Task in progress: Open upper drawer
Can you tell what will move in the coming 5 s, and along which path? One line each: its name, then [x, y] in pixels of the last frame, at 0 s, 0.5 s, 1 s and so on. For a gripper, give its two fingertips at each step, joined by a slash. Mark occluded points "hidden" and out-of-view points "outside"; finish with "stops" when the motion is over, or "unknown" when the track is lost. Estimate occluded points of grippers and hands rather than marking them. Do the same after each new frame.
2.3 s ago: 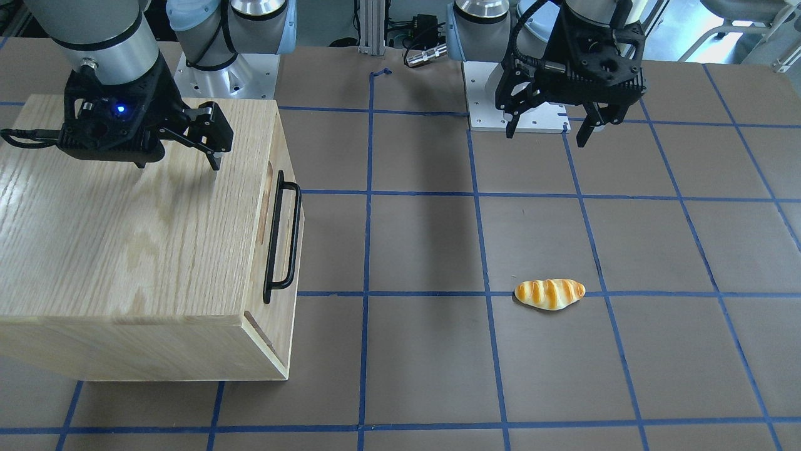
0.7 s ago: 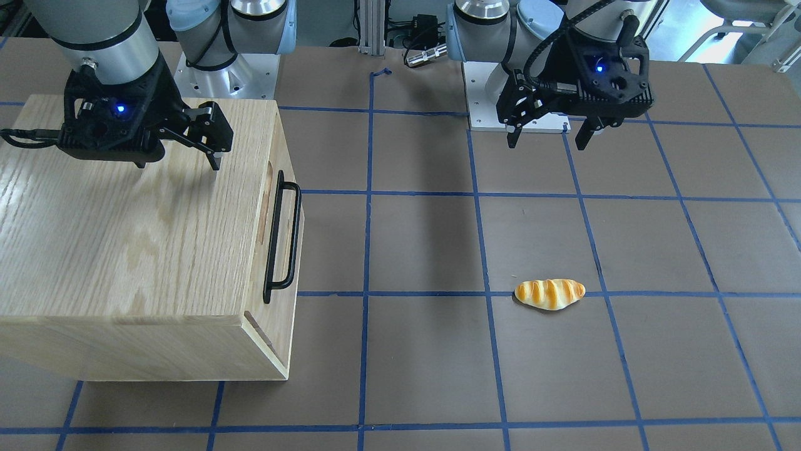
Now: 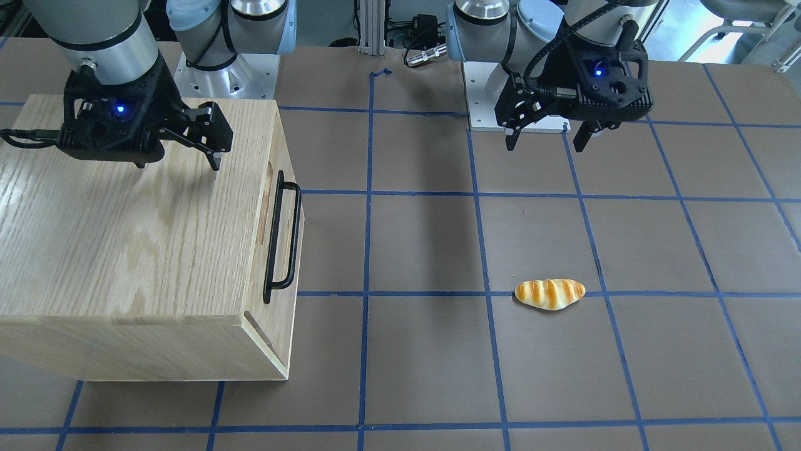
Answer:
wooden upper drawer with black handle: [194, 229] [194, 229] [194, 229] [194, 229] [194, 229] [194, 229] [201, 229] [207, 229] [217, 229] [235, 229] [252, 229]
robot's left gripper: [573, 148]/[511, 148] [522, 195]/[466, 194] [416, 239]/[362, 236] [355, 250]/[300, 246] [338, 249]/[283, 244] [334, 248]/[280, 241] [340, 250]/[286, 243] [350, 252]/[296, 244] [366, 249]/[312, 241] [379, 245]/[326, 236] [403, 243]/[350, 234]

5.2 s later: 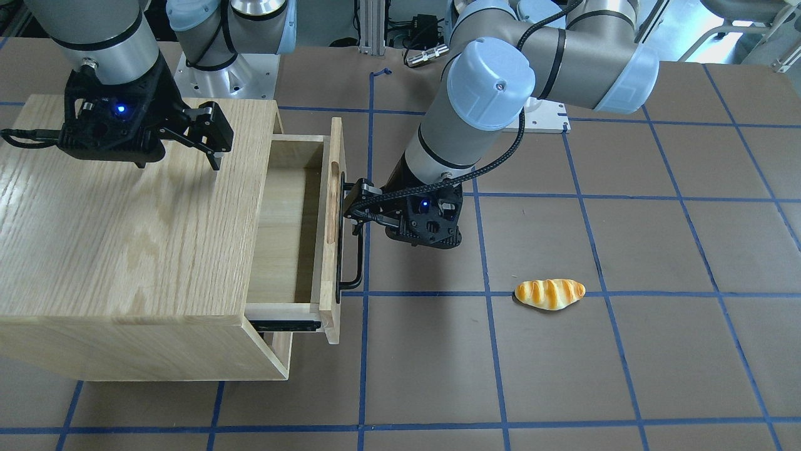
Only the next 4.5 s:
wooden upper drawer with black handle: [259, 229] [272, 229] [284, 229] [295, 229] [306, 229] [317, 229] [329, 229] stops
robot's left gripper: [410, 241]/[357, 231] [419, 240]/[366, 231] [434, 245]/[382, 235] [446, 245]/[394, 237] [456, 246]/[404, 238] [469, 243]/[418, 236] [485, 243]/[434, 237] [501, 237]/[450, 232] [579, 191]/[522, 190] [610, 139]/[547, 139]

